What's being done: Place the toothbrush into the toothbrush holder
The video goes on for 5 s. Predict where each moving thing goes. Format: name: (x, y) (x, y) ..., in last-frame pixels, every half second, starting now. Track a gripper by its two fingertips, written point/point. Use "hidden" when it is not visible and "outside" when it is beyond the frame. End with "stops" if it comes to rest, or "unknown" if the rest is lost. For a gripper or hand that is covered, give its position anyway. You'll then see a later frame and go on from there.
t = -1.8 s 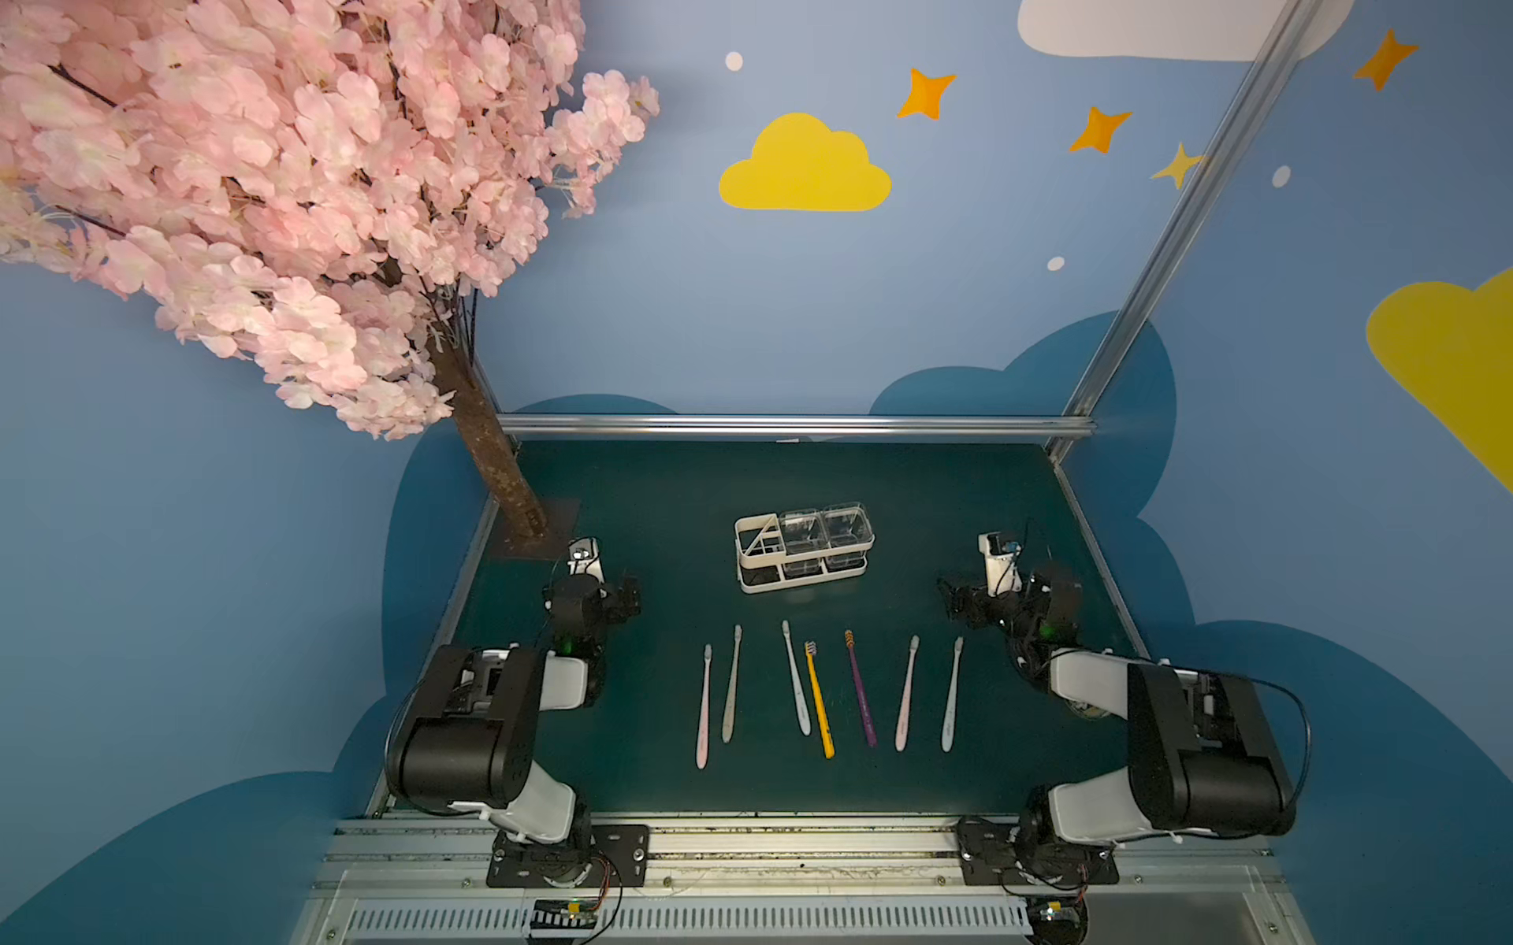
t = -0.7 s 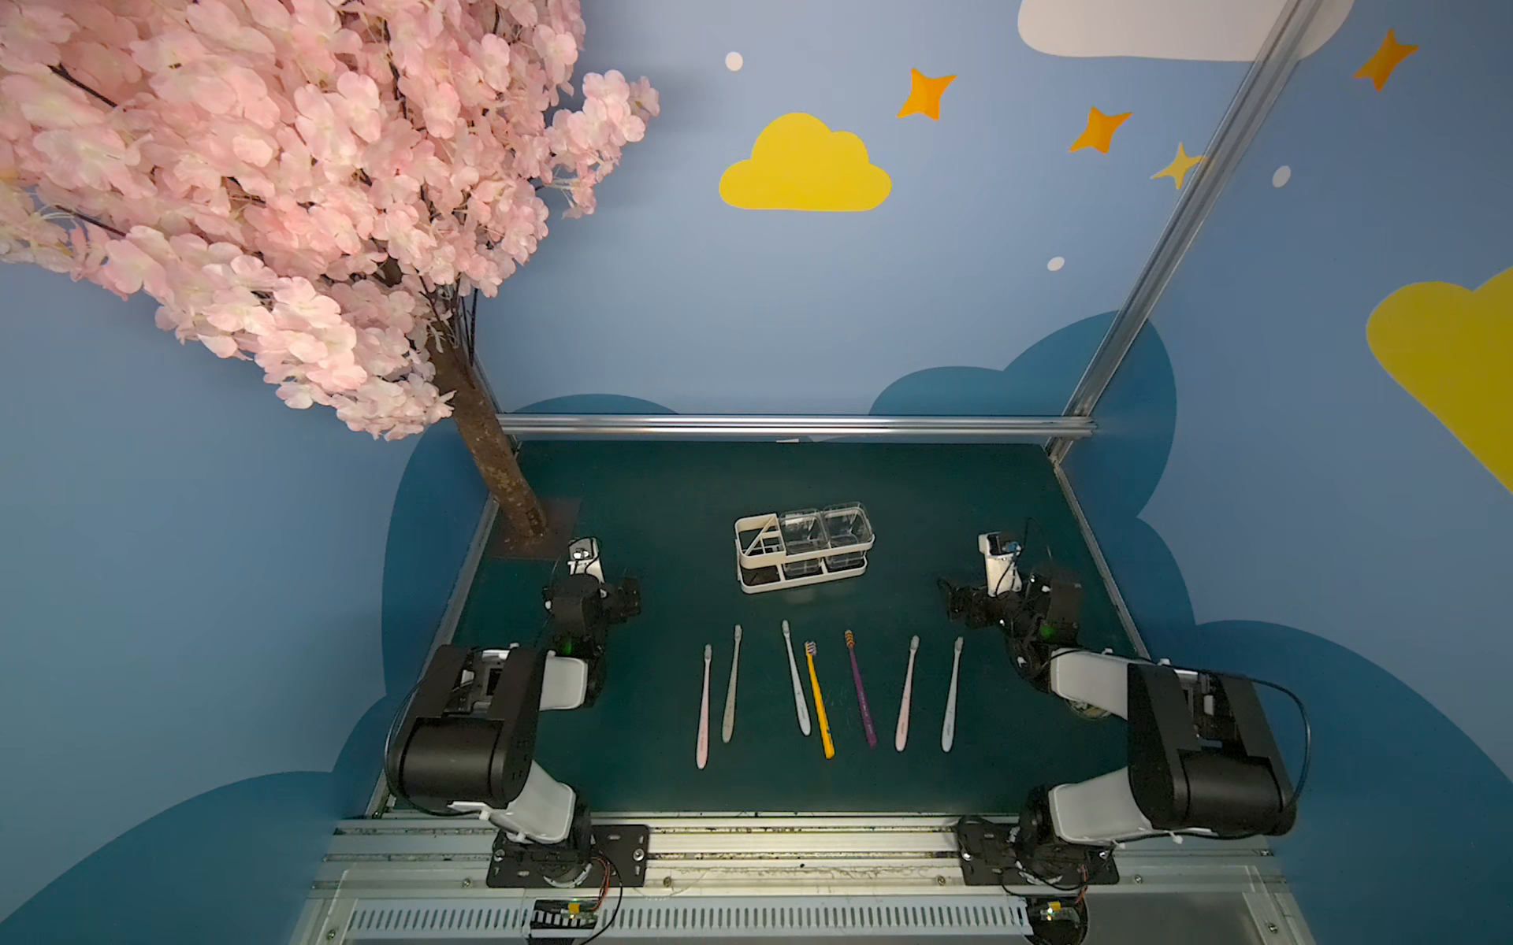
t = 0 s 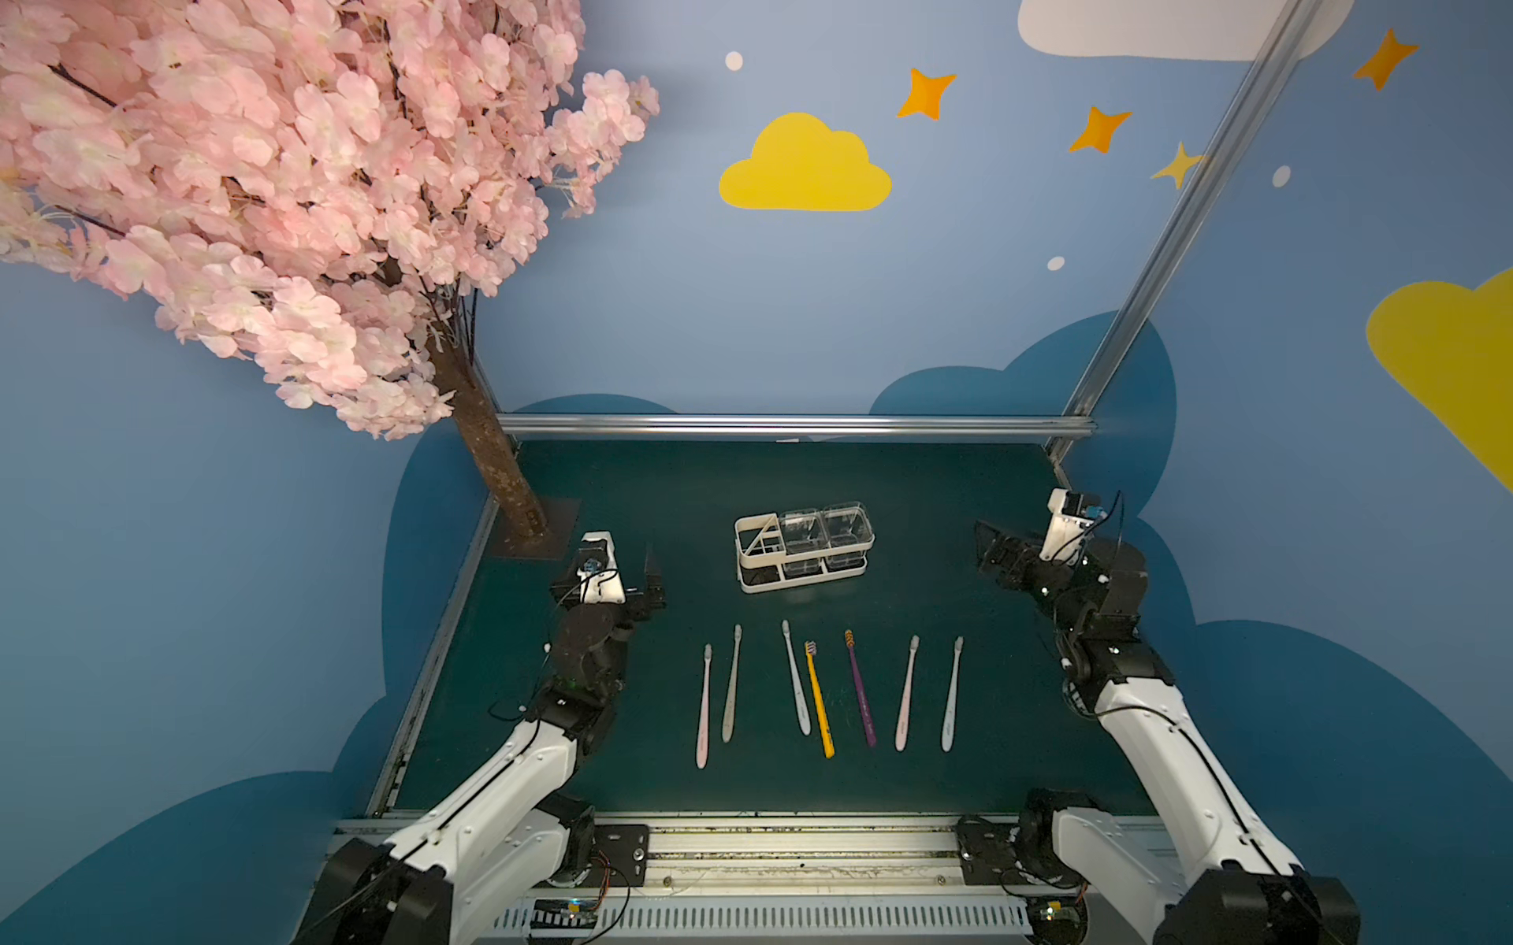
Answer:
left gripper: (567, 562)/(655, 562) (572, 570)/(647, 571) (596, 603)/(657, 603) (646, 650)/(695, 646) (675, 658)/(722, 656) (683, 664)/(727, 662) (688, 663)/(727, 663) (695, 661)/(721, 661) (700, 661)/(713, 661) (698, 661)/(710, 661) (688, 660)/(700, 660)
right gripper: (976, 524)/(1021, 539) (967, 538)/(1005, 539) (960, 554)/(985, 541) (956, 570)/(965, 545) (955, 576)/(958, 549) (955, 579)/(954, 550) stops

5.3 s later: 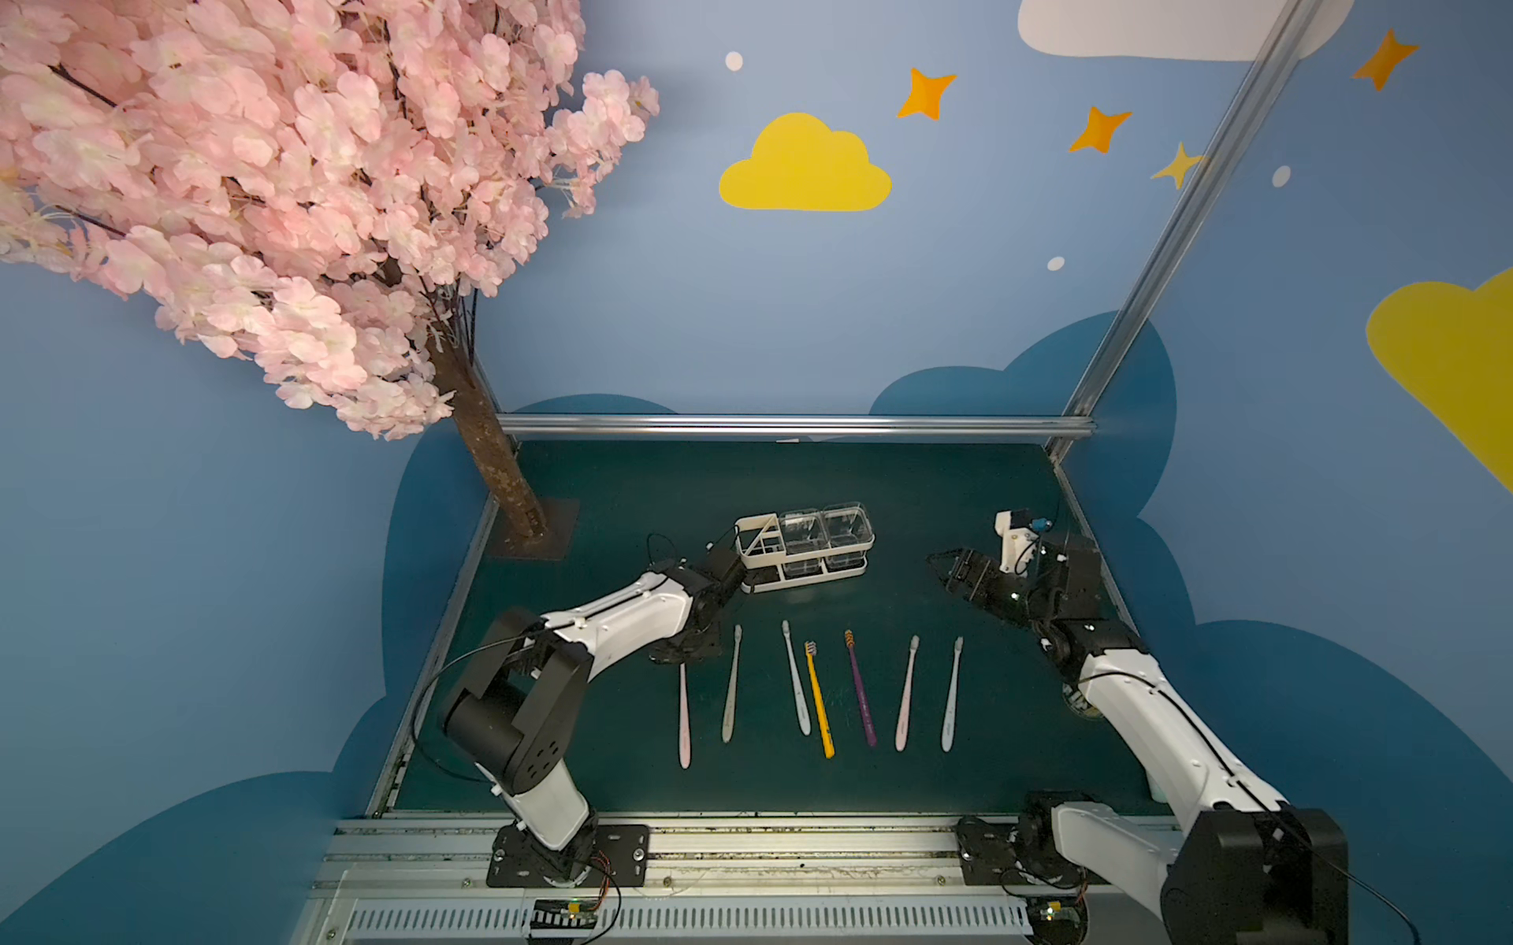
pink toothbrush: (683, 706) (687, 698) (689, 687) (694, 673) (703, 656) stops
left gripper: (678, 661)/(690, 661) (680, 651)/(692, 651) (682, 639)/(693, 639) (687, 627)/(699, 627) (696, 613)/(708, 613) (700, 611)/(711, 611) (702, 609)/(713, 609) (699, 607)/(712, 606) (692, 603)/(710, 596) (681, 598)/(702, 572) (660, 621)/(700, 581)
right gripper: (939, 581)/(936, 553) (910, 583)/(907, 556) (857, 602)/(855, 578) (786, 651)/(783, 628) (731, 694)/(730, 669) (717, 696)/(717, 676) (712, 691)/(712, 676) (713, 687)/(713, 675) stops

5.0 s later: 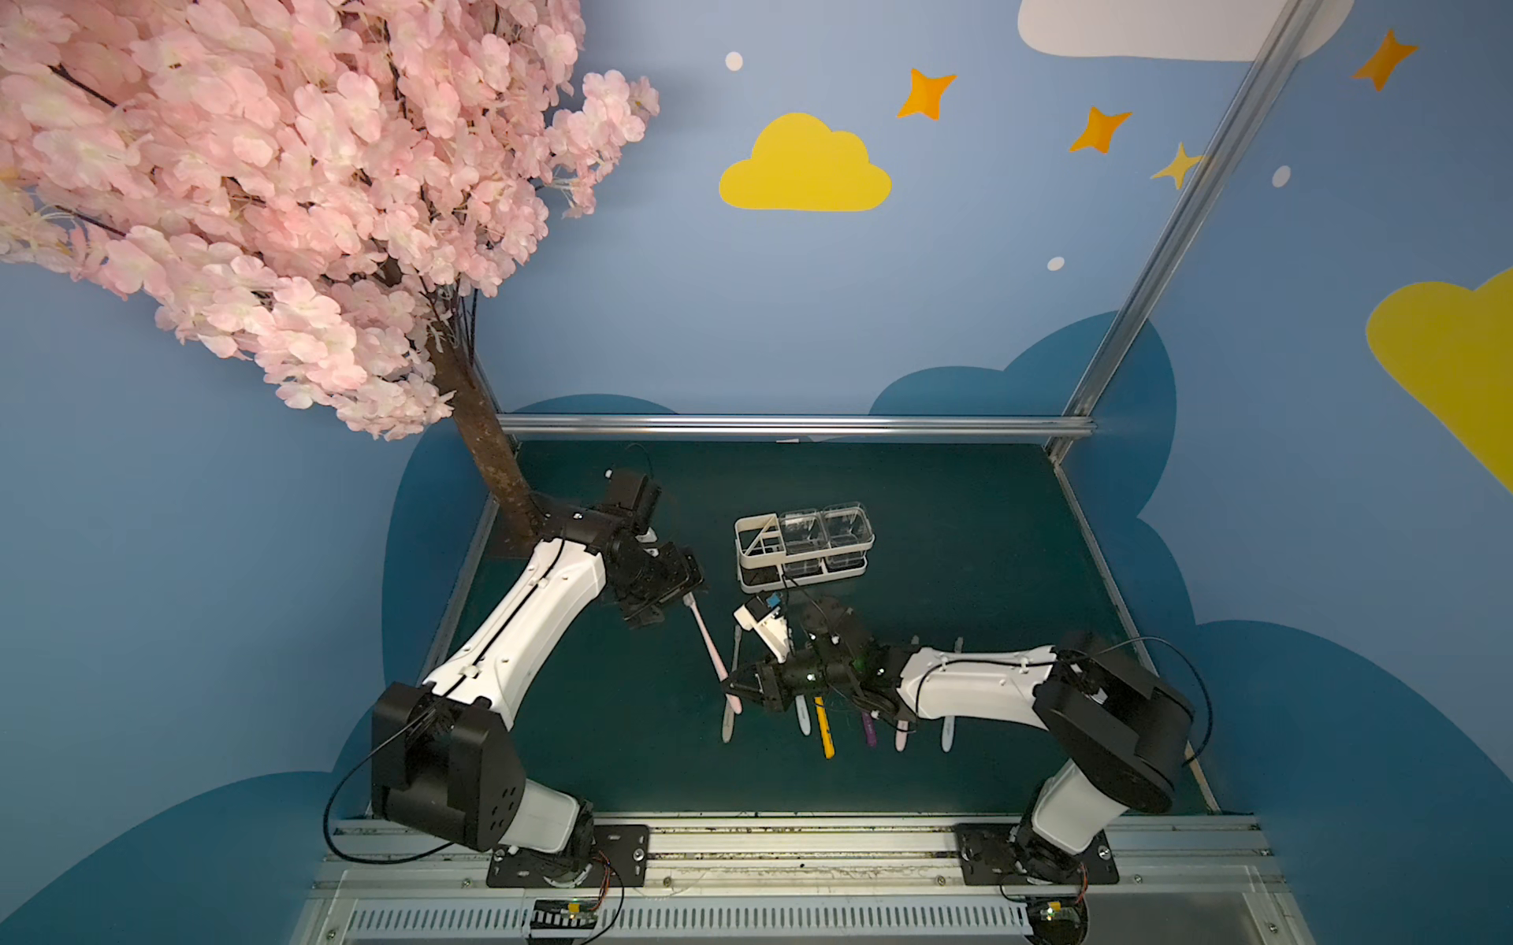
pink toothbrush: (712, 654) (714, 657) (712, 661) (712, 661) (712, 661) hidden hidden hidden (745, 510) (754, 515) (756, 519)
left gripper: (660, 621)/(700, 581) (664, 621)/(693, 586) (671, 617)/(688, 598) (676, 612)/(686, 602) (676, 614)/(686, 607) (691, 579)/(701, 573) (706, 543)/(717, 539) (721, 508)/(733, 506) (738, 508)/(749, 506) (747, 510)/(759, 508) (753, 512)/(765, 510)
right gripper: (723, 692)/(723, 680) (726, 695)/(726, 683) (723, 699)/(723, 687) (726, 699)/(726, 687) (726, 704)/(728, 683) (779, 696)/(779, 672) (831, 688)/(829, 661) (884, 680)/(880, 650) (882, 687)/(880, 654) stops

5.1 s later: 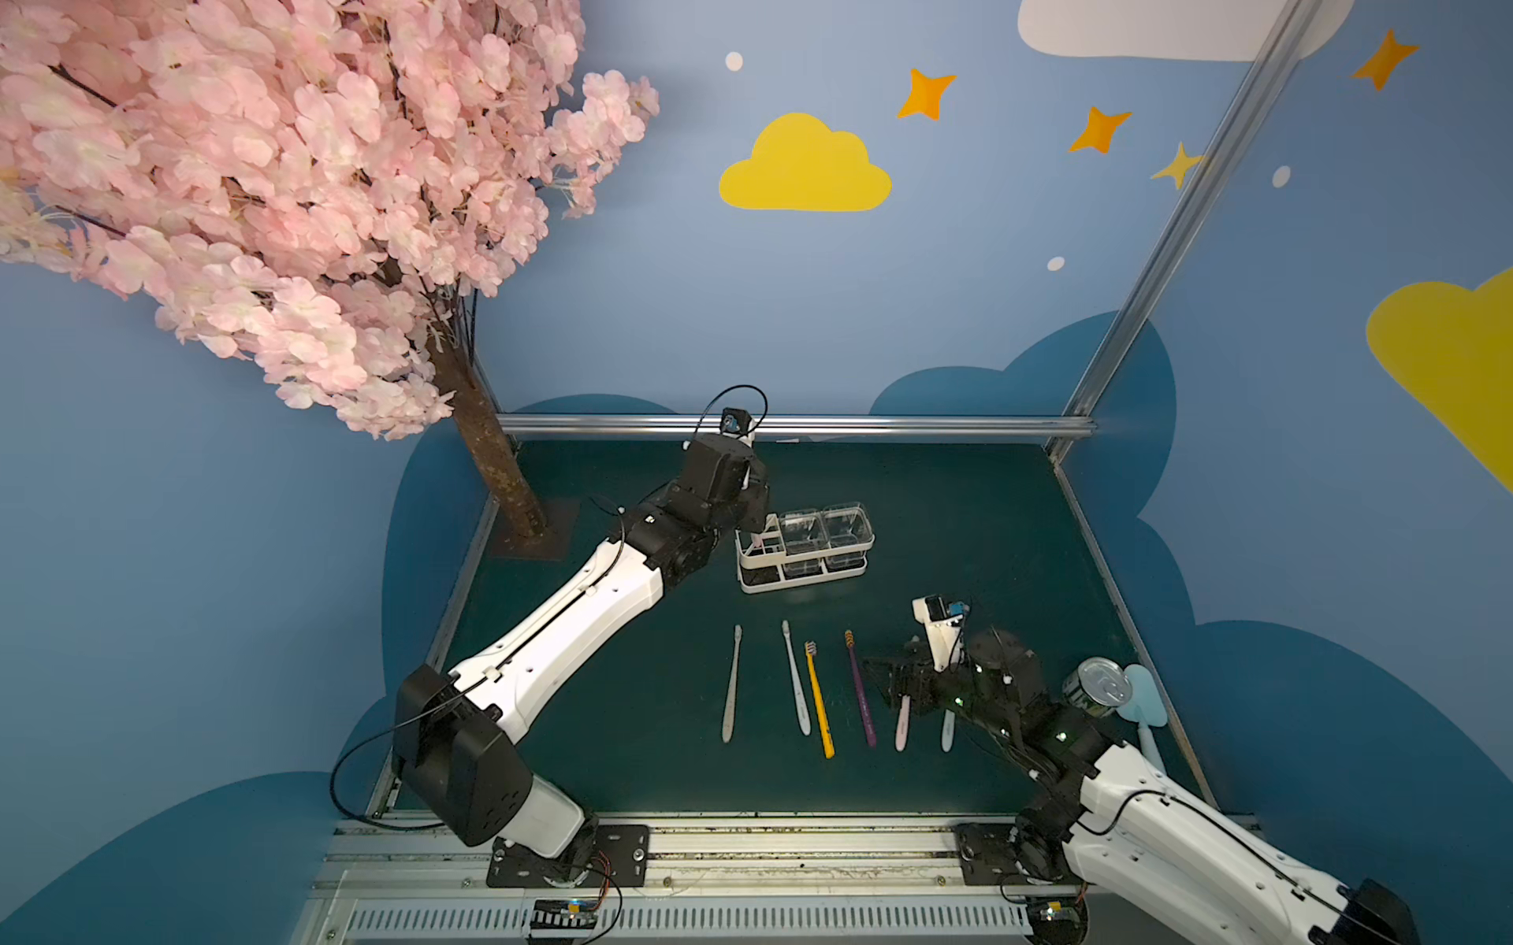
left gripper: (754, 513)/(766, 510) (758, 519)/(769, 517) (765, 527)/(777, 524) (770, 529)/(783, 527) (769, 528)/(783, 527) (767, 527)/(783, 527) (763, 527)/(787, 527) (758, 527)/(791, 527) (753, 526)/(794, 526) (746, 525)/(789, 526) (728, 548)/(770, 550)

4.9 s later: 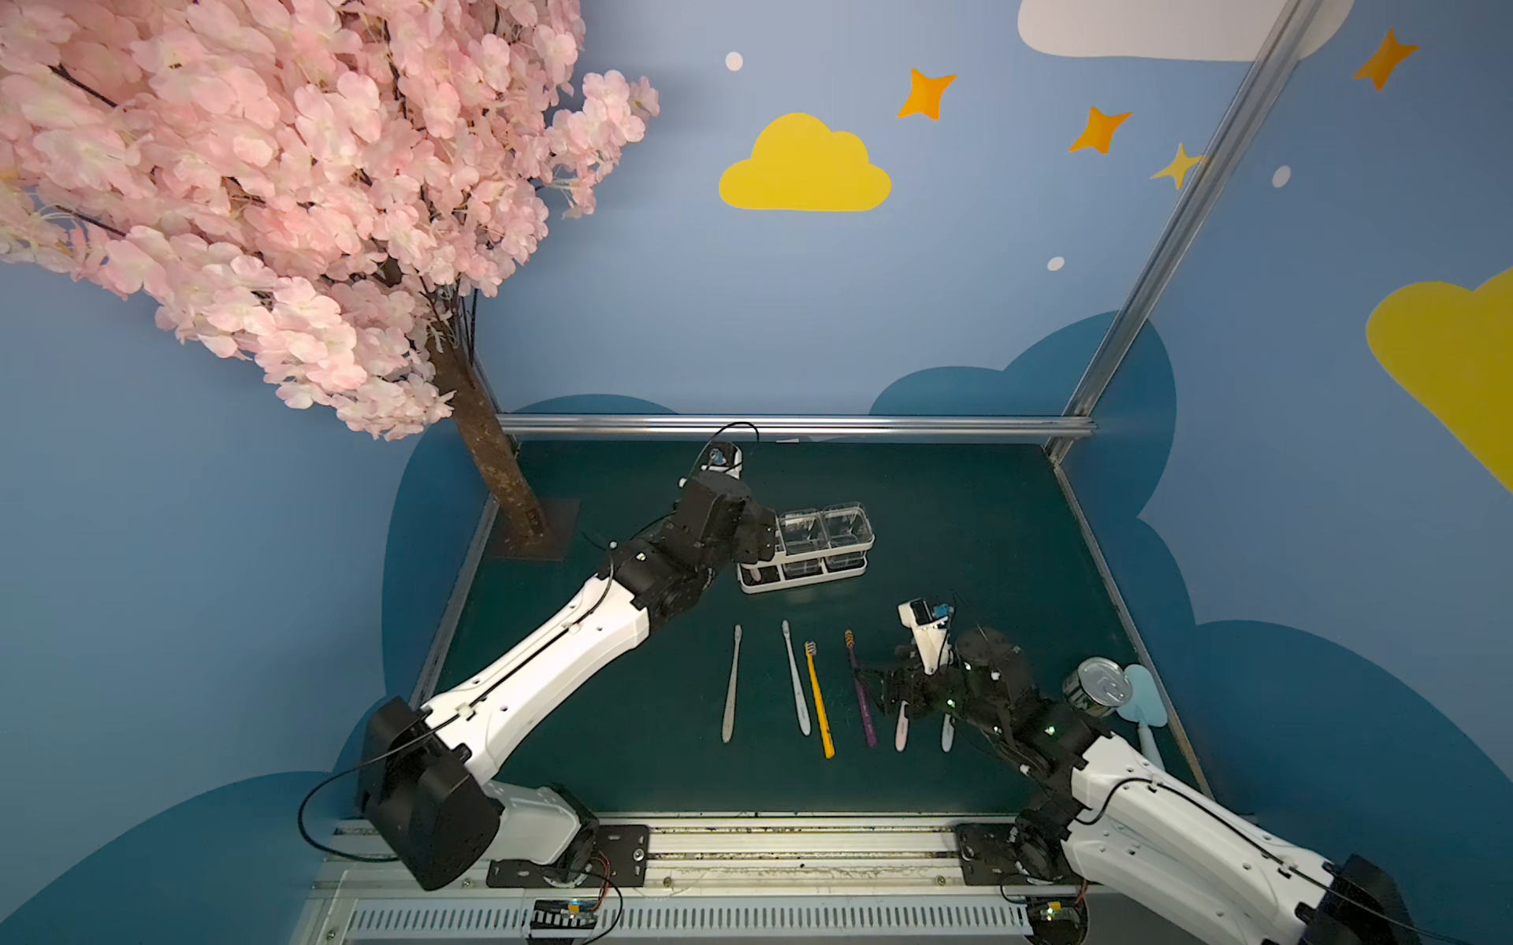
left gripper: (733, 529)/(775, 532) (707, 624)/(749, 624) (709, 650)/(752, 647) (719, 650)/(764, 650) (717, 651)/(763, 651) (714, 651)/(758, 651) (716, 648)/(755, 648) (721, 645)/(752, 645) (726, 643)/(747, 643) stops
right gripper: (856, 695)/(853, 661) (870, 692)/(868, 659) stops

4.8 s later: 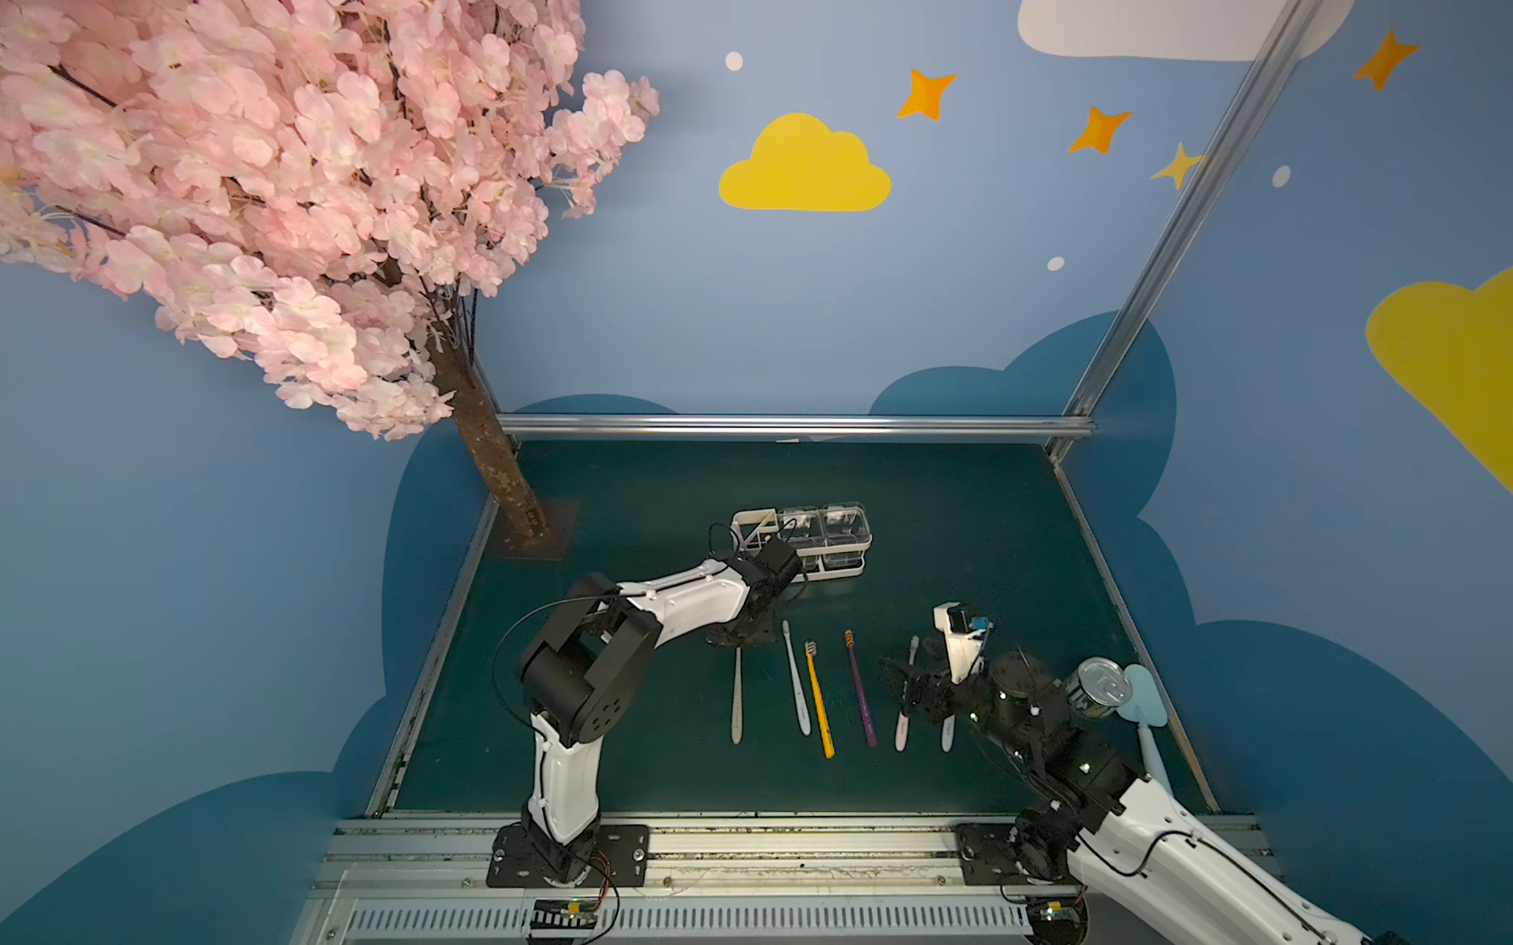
grey toothbrush: (738, 685) (739, 681) (741, 676) (747, 664) (749, 658) (751, 661) (750, 658) (749, 653) (749, 656) (757, 659) (762, 669)
left gripper: (733, 645)/(745, 645) (734, 638)/(746, 638) (735, 630)/(747, 630) (740, 621)/(752, 621) (742, 619)/(754, 619) (744, 621)/(756, 621) (741, 619)/(753, 619) (738, 615)/(752, 615) (728, 614)/(756, 607) (703, 603)/(730, 578) (704, 620)/(733, 592)
right gripper: (889, 687)/(886, 657) (868, 701)/(865, 670) (847, 715)/(843, 684) (799, 711)/(797, 685) (766, 707)/(763, 681) (749, 699)/(749, 677) (745, 689)/(747, 676) (748, 686)/(749, 674) (751, 689)/(751, 677) (765, 696)/(765, 684) (774, 706)/(774, 695)

